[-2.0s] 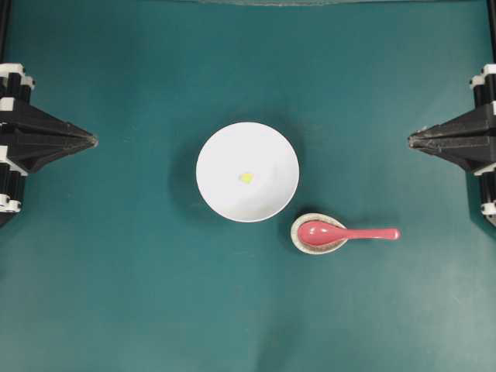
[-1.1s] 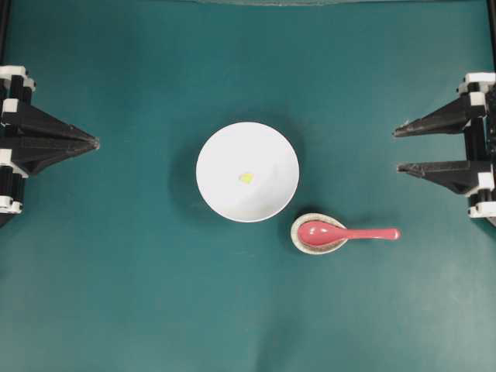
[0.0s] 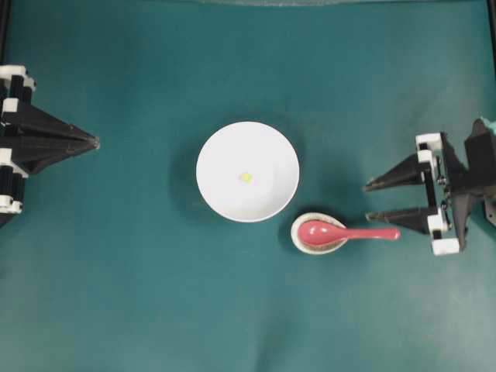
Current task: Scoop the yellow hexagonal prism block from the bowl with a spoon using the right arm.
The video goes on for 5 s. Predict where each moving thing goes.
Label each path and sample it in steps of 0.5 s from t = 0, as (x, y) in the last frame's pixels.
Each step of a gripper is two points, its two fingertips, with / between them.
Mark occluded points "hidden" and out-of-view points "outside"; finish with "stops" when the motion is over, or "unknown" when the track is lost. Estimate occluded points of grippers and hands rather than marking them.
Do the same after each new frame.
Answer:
robot's right gripper: (377, 227)/(371, 179) (373, 243)/(368, 199) (372, 252)/(368, 209) (371, 252)/(367, 214) (370, 245)/(367, 221) (372, 248)/(367, 215) (378, 256)/(369, 208) (367, 255)/(362, 209) (363, 255)/(360, 211) (362, 254)/(359, 211) (362, 250)/(359, 215)

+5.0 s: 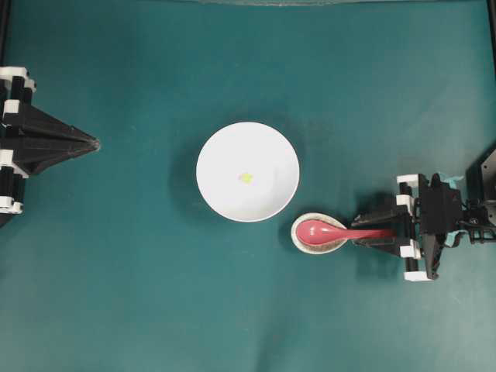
red spoon: (343, 233) (343, 233) (341, 232) (340, 223) (324, 190) (295, 177) (278, 180) (278, 178) (270, 171) (262, 164) (255, 165)
yellow hexagonal block: (246, 178) (246, 178) (246, 178) (246, 178) (246, 178) (248, 178) (248, 178) (246, 177) (236, 173) (227, 170) (220, 169)
robot's right gripper: (362, 250)/(360, 214) (361, 251)/(358, 217) (361, 248)/(359, 221) (364, 240)/(360, 211) (343, 201)/(342, 172) (315, 185)/(314, 158) (298, 187)/(296, 161) (296, 185)/(296, 160) (287, 177)/(288, 152) (279, 170)/(280, 145) (271, 175)/(272, 150)

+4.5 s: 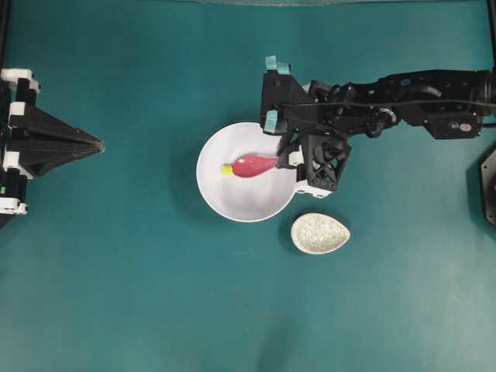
red spoon: (263, 164) (255, 165) (247, 166) (241, 167) (241, 167) (240, 166) (240, 166) (242, 166) (243, 166) (251, 170) (258, 174)
yellow hexagonal block: (227, 170) (220, 169) (214, 168) (208, 167) (208, 167) (207, 166) (209, 165) (214, 165) (219, 164) (225, 169) (229, 173)
robot's right gripper: (279, 170)/(280, 145) (272, 175)/(273, 150) (264, 175)/(265, 150) (258, 172)/(259, 146) (258, 173)/(259, 147) (258, 172)/(259, 145) (258, 171)/(259, 145) (260, 171)/(261, 145) (261, 175)/(263, 149) (269, 182)/(270, 155) (275, 189)/(277, 161)

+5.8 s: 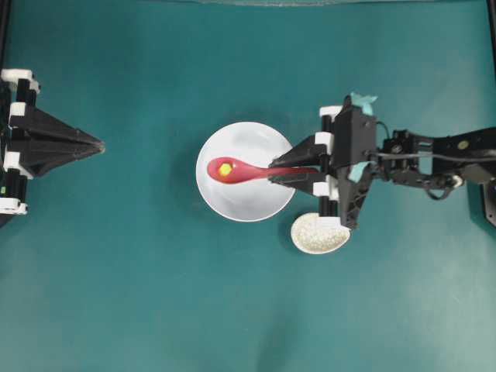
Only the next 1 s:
red spoon: (257, 171) (266, 161) (274, 151)
yellow hexagonal block: (225, 169) (234, 159) (243, 150)
robot's right gripper: (275, 187)/(277, 157) (293, 170)/(295, 138) (297, 164)/(298, 132)

